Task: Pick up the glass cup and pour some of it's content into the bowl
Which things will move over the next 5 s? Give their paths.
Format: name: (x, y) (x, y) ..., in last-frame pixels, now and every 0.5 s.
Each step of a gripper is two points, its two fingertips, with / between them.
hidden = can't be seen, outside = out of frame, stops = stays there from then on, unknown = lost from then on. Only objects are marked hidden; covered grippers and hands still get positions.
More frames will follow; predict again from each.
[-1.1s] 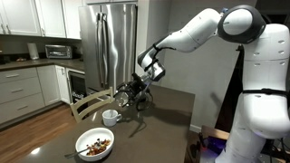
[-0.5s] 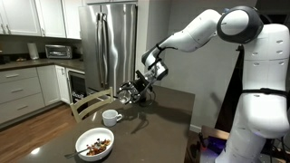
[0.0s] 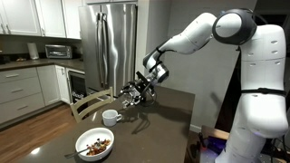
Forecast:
clear glass cup: (126, 101) (129, 101) (130, 102) (132, 104) (134, 106) (135, 108) (136, 109) stops
gripper: (126, 106)/(119, 98) (131, 104)/(124, 97) (132, 105)/(126, 97) (133, 106)/(127, 99) (135, 107)/(129, 101) (135, 109)/(130, 104) (136, 111)/(131, 106) (136, 111)/(131, 106) stops

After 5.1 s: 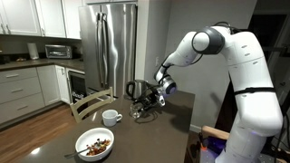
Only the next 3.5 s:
gripper: (138, 112)/(133, 105) (138, 109)/(134, 103) (141, 110)/(136, 104) (143, 108)/(137, 102) (146, 104)/(138, 97) (145, 93)/(136, 85) (151, 91)/(140, 84) (161, 91)/(149, 88)

